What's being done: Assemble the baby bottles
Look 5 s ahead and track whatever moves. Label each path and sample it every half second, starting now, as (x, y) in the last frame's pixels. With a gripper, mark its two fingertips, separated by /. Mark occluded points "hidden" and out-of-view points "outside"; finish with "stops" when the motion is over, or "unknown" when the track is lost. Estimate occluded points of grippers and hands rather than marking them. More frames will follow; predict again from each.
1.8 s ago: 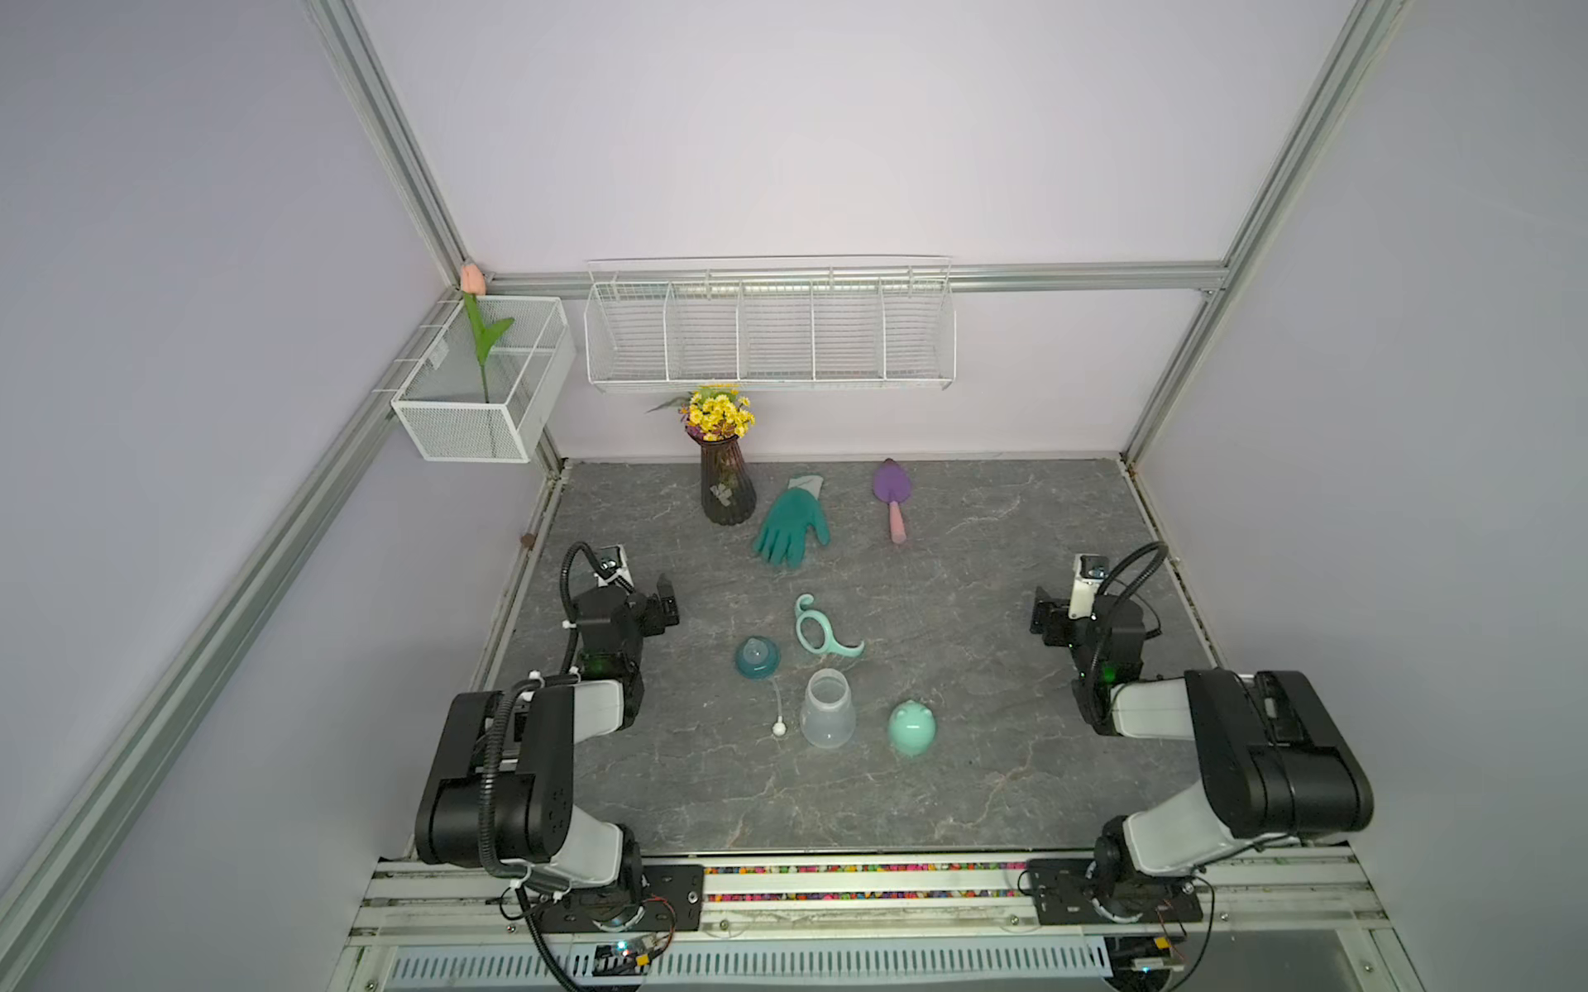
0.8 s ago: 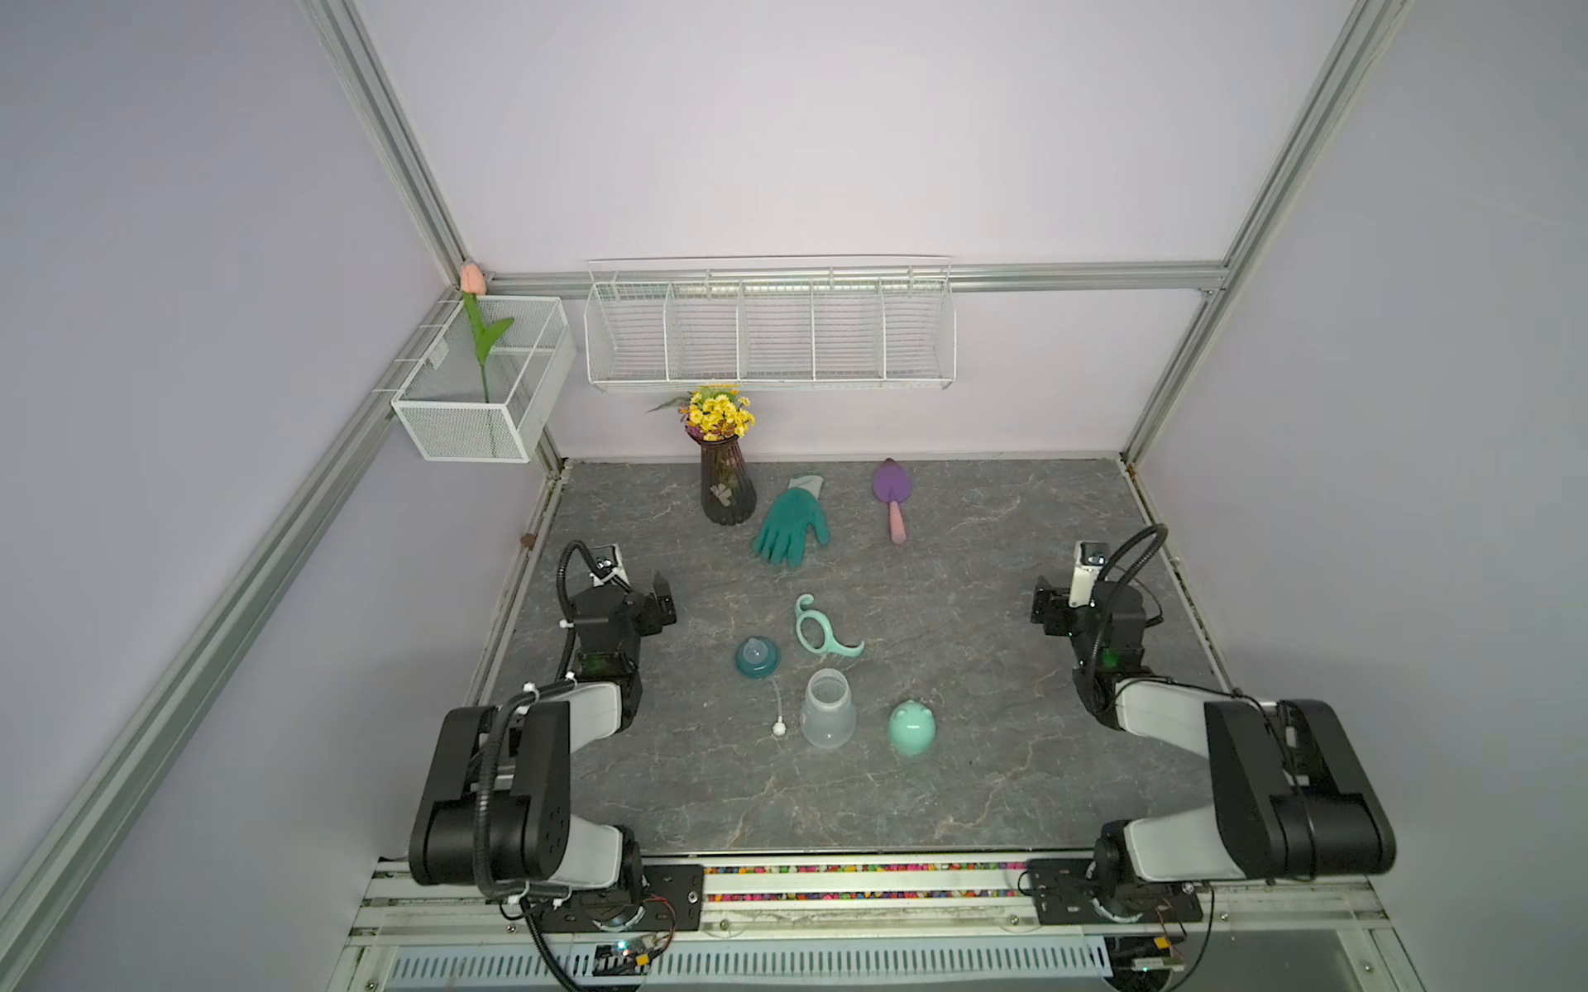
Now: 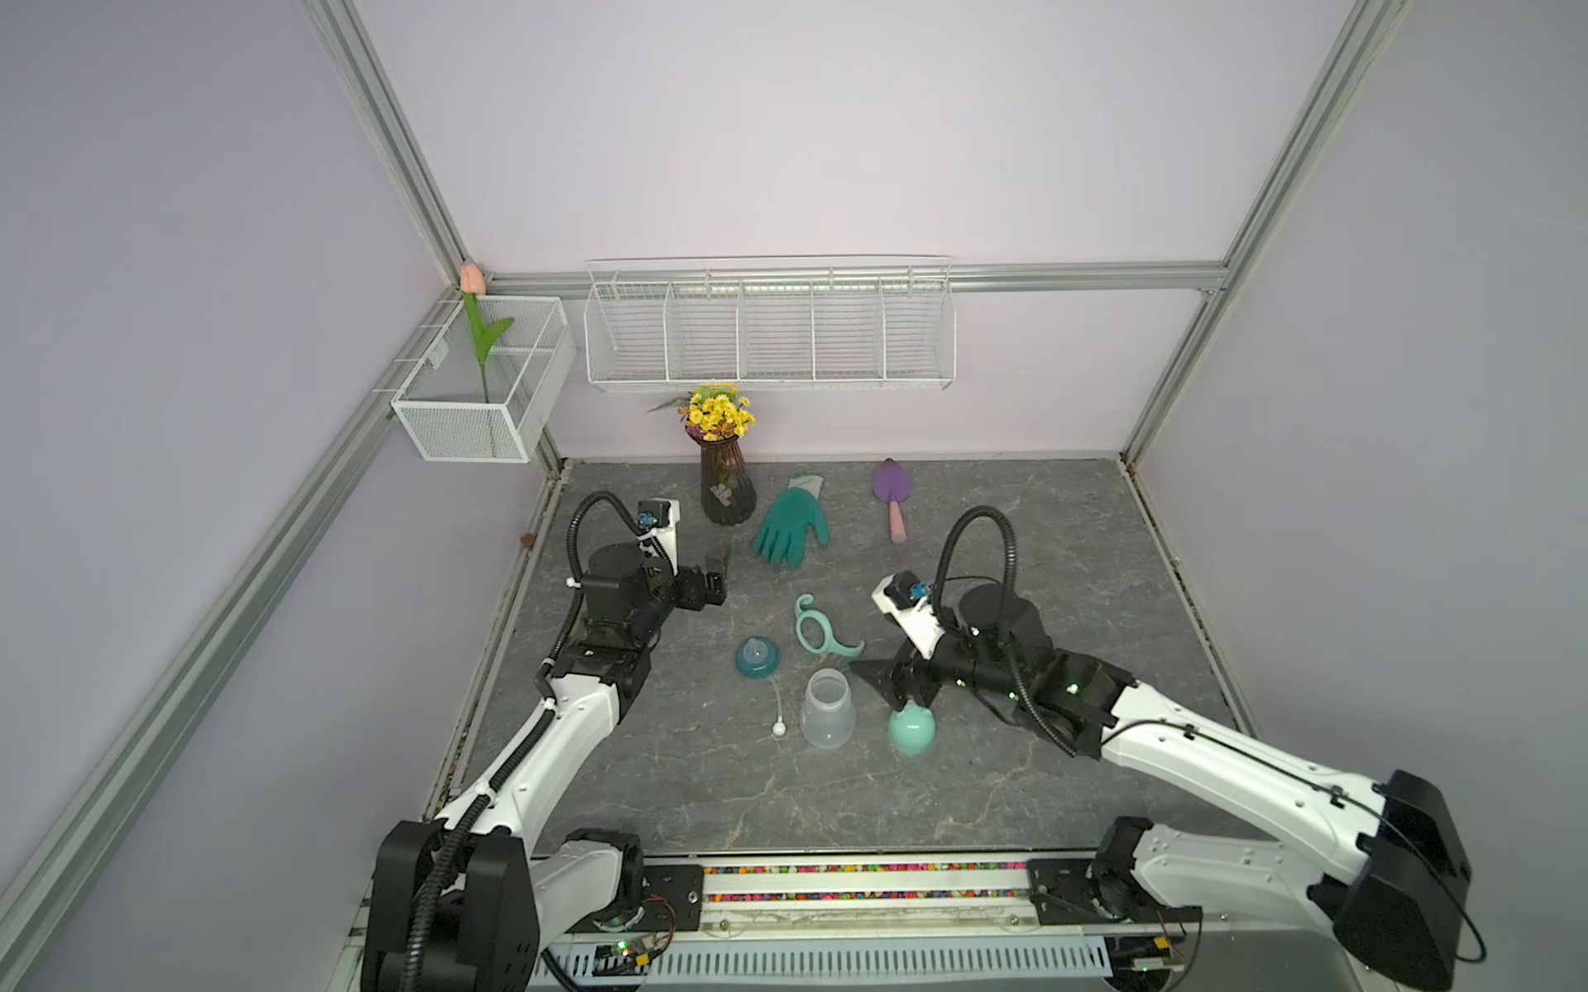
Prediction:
clear baby bottle: (826, 709) (826, 709) (826, 709) (825, 711) (834, 693) (871, 594) (851, 577) (830, 580) (823, 574) (802, 554) (742, 537)
robot's left gripper: (665, 540)/(727, 548) (662, 541)/(725, 549) (663, 543)/(726, 551) (669, 544)/(730, 553) (676, 546)/(736, 557) (758, 559)/(798, 598) (815, 574)/(844, 632) (819, 569)/(849, 625) (818, 567)/(846, 613) (790, 552)/(828, 591) (718, 538)/(768, 556)
robot's right gripper: (855, 661)/(890, 616) (814, 711)/(844, 662) (805, 715)/(836, 664) (804, 712)/(831, 668) (806, 708)/(824, 676) (865, 570)/(891, 547) (841, 566)/(860, 545) (820, 566)/(836, 547) (816, 561)/(832, 541) (839, 567)/(866, 534) (844, 677)/(866, 635)

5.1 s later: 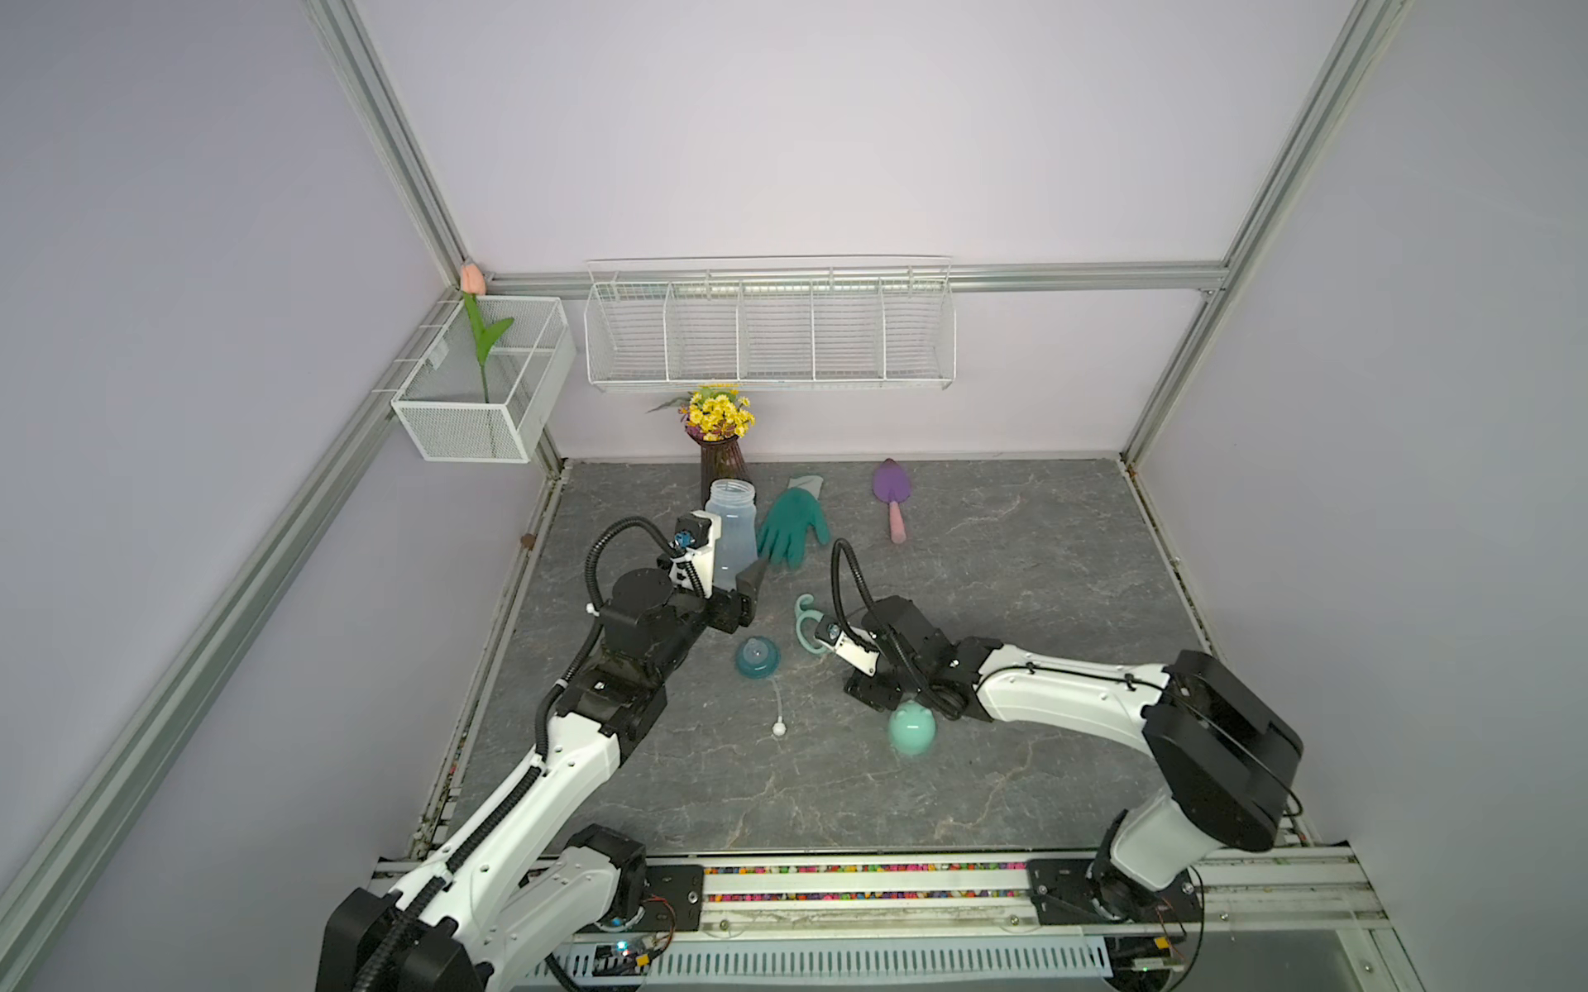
clear baby bottle: (730, 533) (705, 543) (698, 545) (695, 546) (690, 547) (698, 551) (724, 557) (758, 573) (763, 576) (767, 573) (767, 562)
mint green handle ring: (821, 630) (821, 630) (821, 630) (821, 630) (820, 630) (826, 608) (845, 552) (840, 522) (816, 510) (799, 505) (792, 510)
robot's left gripper: (710, 544)/(761, 560) (686, 556)/(740, 568) (678, 556)/(732, 567) (675, 556)/(730, 566) (670, 557)/(726, 566) (667, 559)/(723, 567) (676, 559)/(731, 570) (747, 571)/(788, 606) (761, 567)/(799, 611) (751, 554)/(792, 596) (753, 532)/(796, 575)
robot's right gripper: (845, 675)/(866, 635) (833, 655)/(853, 619) (830, 656)/(849, 622) (834, 657)/(850, 628) (832, 649)/(843, 629) (836, 645)/(840, 638) (845, 591)/(848, 588) (831, 577)/(831, 574) (812, 543)/(810, 542) (810, 550)/(807, 549) (801, 560)/(798, 559)

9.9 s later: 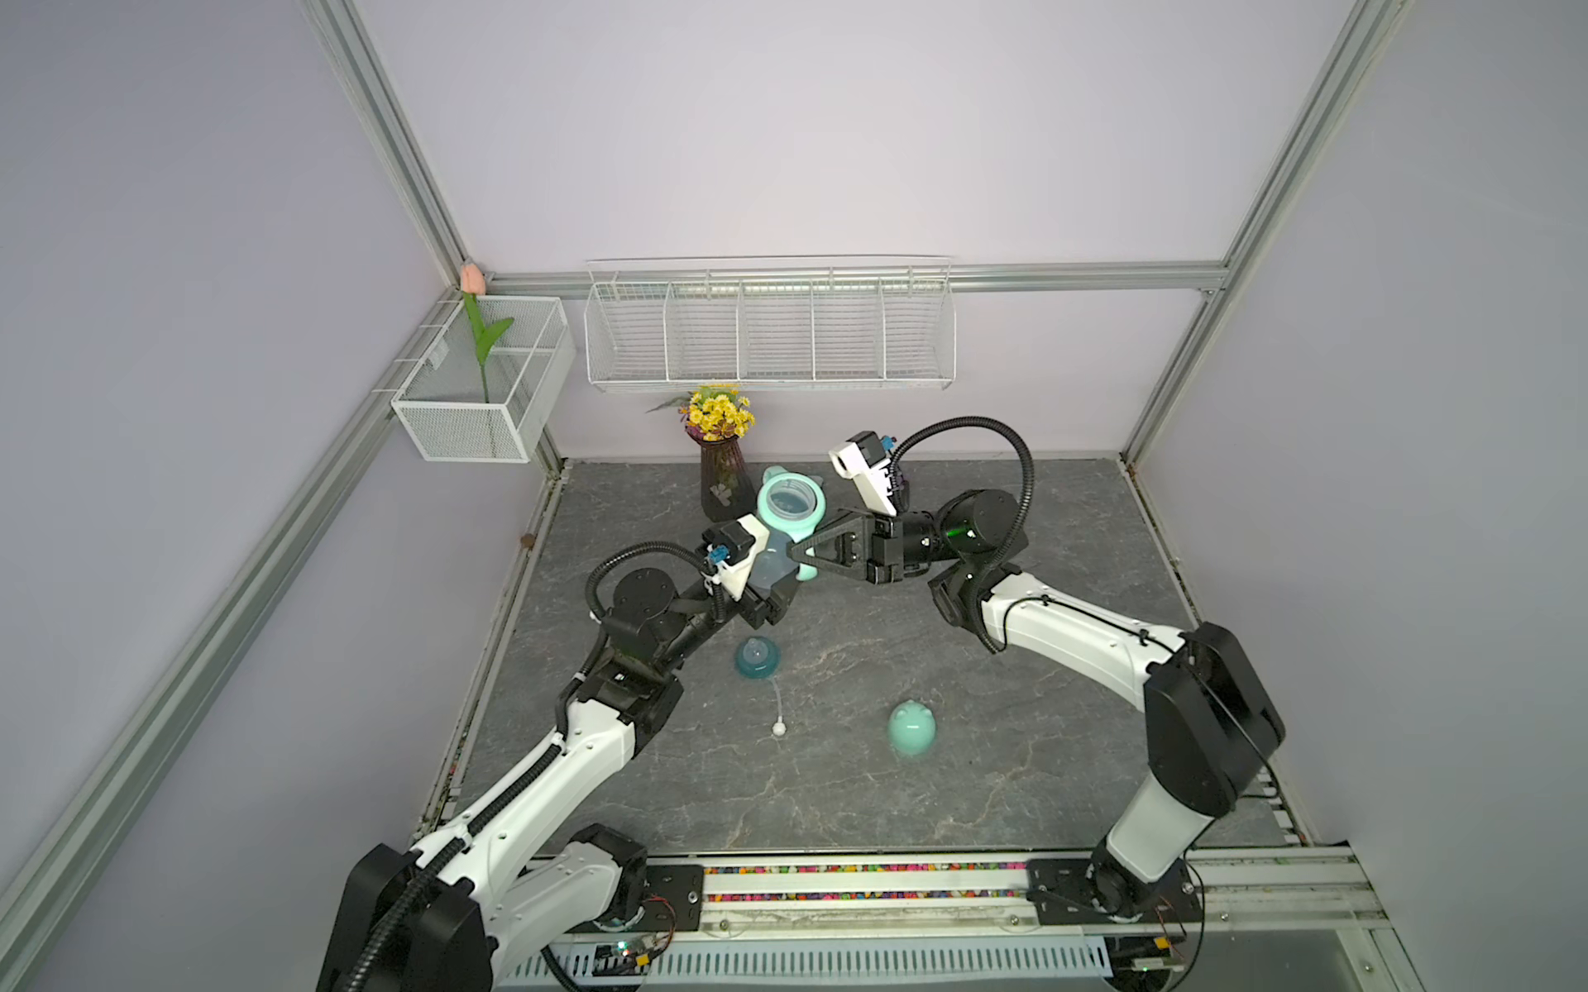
clear baby bottle: (777, 538) (777, 538) (782, 538) (782, 540) (781, 539) (776, 530) (757, 525) (688, 528) (646, 540) stops
mint green handle ring: (791, 511) (791, 511) (794, 511) (795, 511) (796, 511) (787, 509) (763, 503) (688, 510) (644, 523) stops
robot's left gripper: (769, 517)/(812, 559) (772, 514)/(815, 556) (778, 515)/(821, 557) (782, 516)/(823, 559) (780, 513)/(822, 557) (778, 507)/(822, 549) (754, 502)/(803, 539) (659, 523)/(719, 535) (623, 548)/(685, 548) stops
robot's right gripper: (797, 555)/(795, 554) (800, 554)/(797, 553) (799, 556)/(797, 555) (801, 556)/(799, 555) (801, 556)/(798, 555) (799, 556)/(792, 553) (808, 566)/(800, 552) (789, 612)/(820, 576) (759, 671)/(794, 629) (734, 670)/(770, 629) (727, 677)/(763, 634)

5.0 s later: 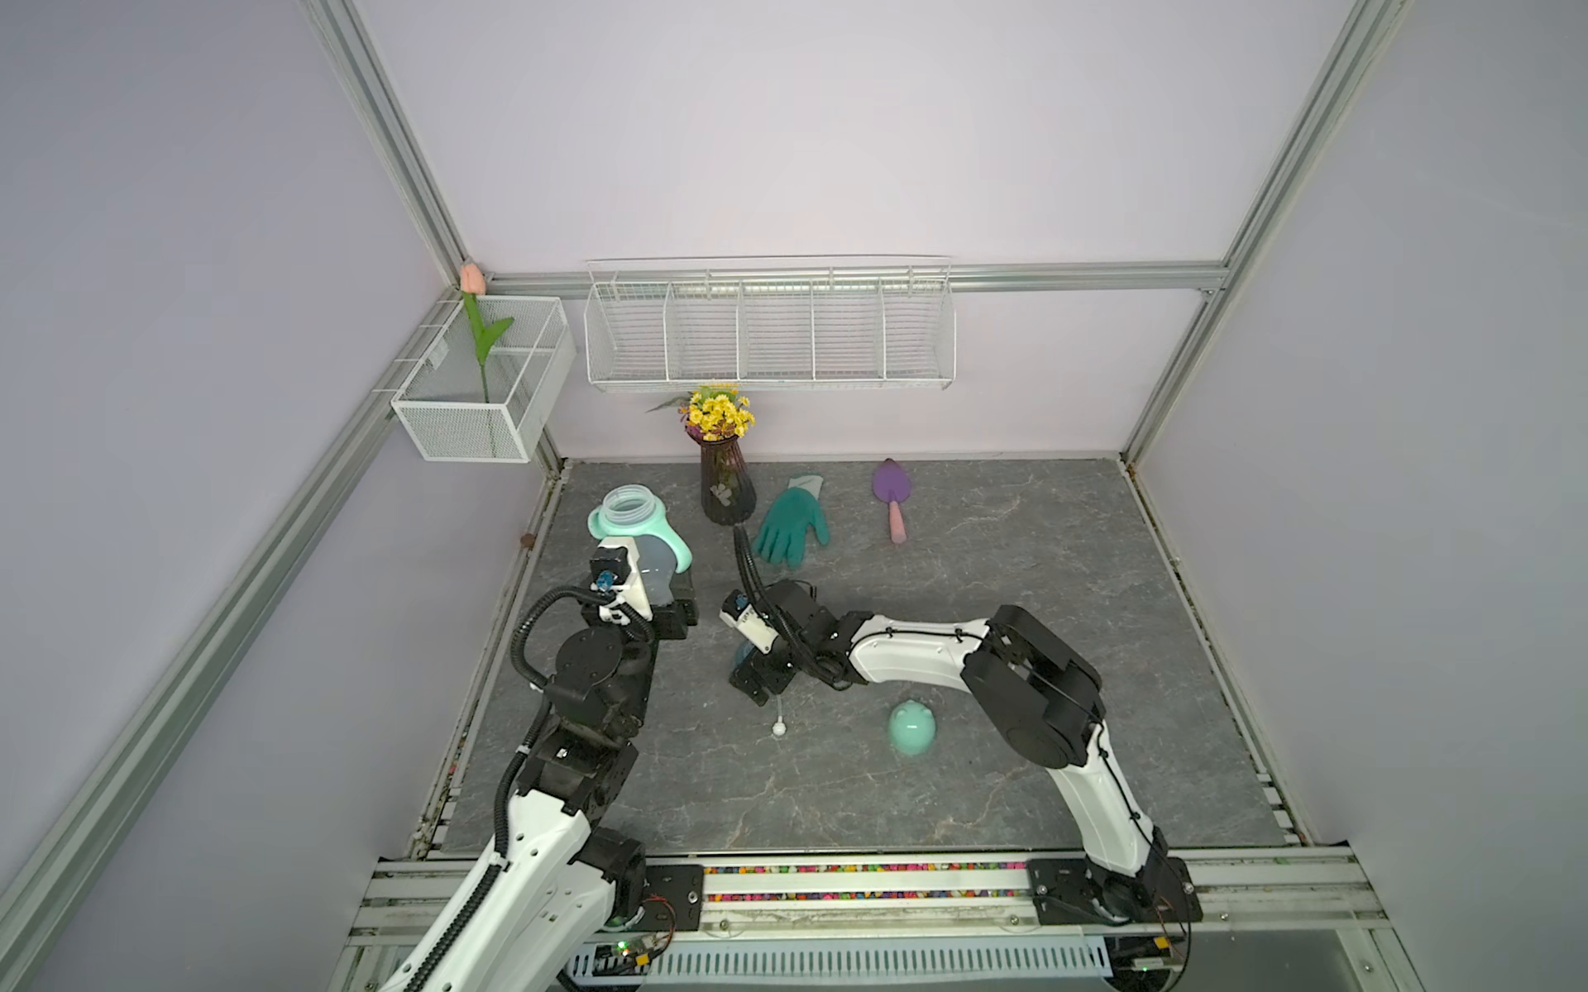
clear baby bottle: (640, 543) (640, 545) (645, 544) (671, 553) (699, 568) stops
mint green handle ring: (638, 526) (638, 527) (642, 527) (671, 533) (703, 545) stops
dark teal screw collar: (757, 657) (757, 657) (757, 657) hidden hidden hidden hidden hidden (861, 635) stops
robot's left gripper: (620, 551)/(682, 551) (621, 551)/(682, 551) (621, 551)/(683, 551) (655, 551)/(713, 562) (698, 558)/(750, 585) (692, 563)/(744, 588) (692, 564)/(745, 589) (688, 565)/(741, 589) stops
robot's right gripper: (727, 676)/(763, 633) (727, 672)/(762, 632) (735, 666)/(760, 637) (770, 640)/(797, 609) (813, 587)/(841, 551) (829, 618)/(857, 593) (843, 638)/(878, 615) (812, 629)/(846, 604) (785, 652)/(803, 634) stops

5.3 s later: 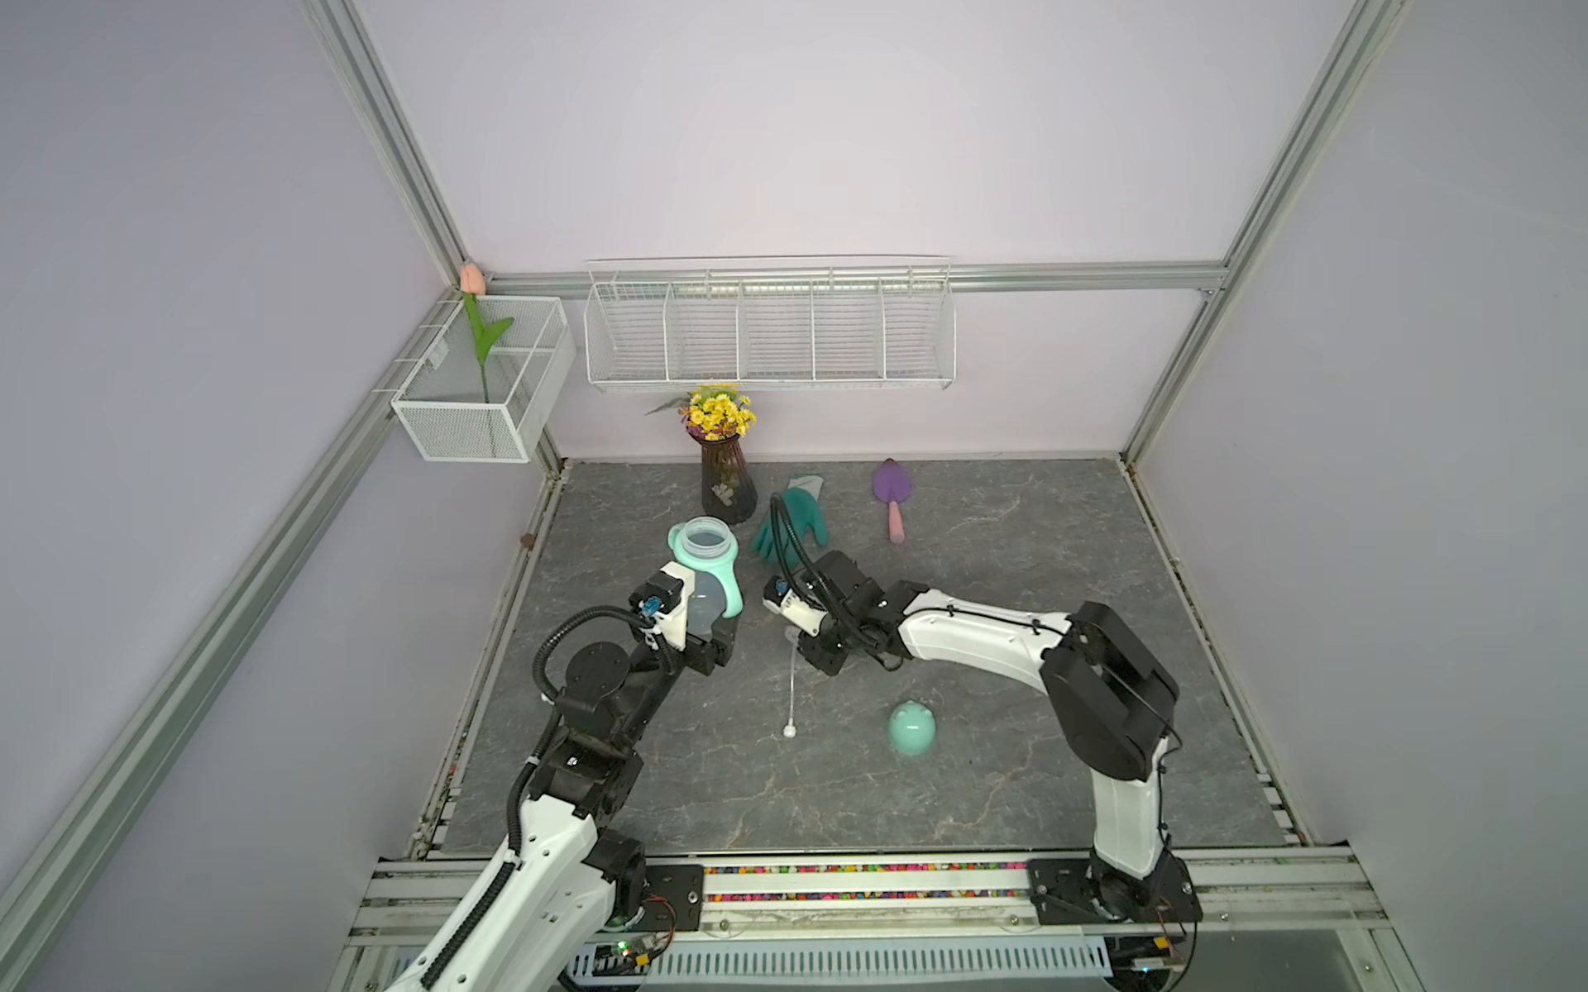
clear baby bottle: (702, 578) (735, 599) (757, 608) (763, 611) (764, 613) (764, 615) (767, 618) (767, 620) (764, 612) (757, 608) (757, 598)
mint green handle ring: (705, 556) (746, 578) (771, 590) (778, 594) (779, 596) (779, 598) (782, 600) (784, 602) (779, 595) (772, 591) (769, 581)
clear nipple with weighted straw: (791, 675) (810, 557) (798, 515) (781, 516) (770, 532) (772, 538) (774, 528) (778, 528) (769, 559) (765, 579) (767, 573)
robot's left gripper: (688, 567)/(741, 591) (730, 581)/(773, 617) (754, 597)/(789, 638) (761, 598)/(794, 640) (761, 601)/(794, 643) (761, 603)/(794, 645) (761, 604)/(794, 646) (764, 605)/(796, 649) (762, 598)/(795, 642) (758, 592)/(793, 636) (753, 583)/(790, 625)
robot's right gripper: (800, 639)/(803, 634) (827, 509)/(832, 503) (815, 493)/(819, 485) (791, 501)/(795, 493) (786, 507)/(790, 499) (789, 502)/(793, 494) (797, 491)/(801, 483) (798, 491)/(802, 483) (790, 527)/(794, 519) (790, 558)/(797, 538) (809, 573)/(826, 532)

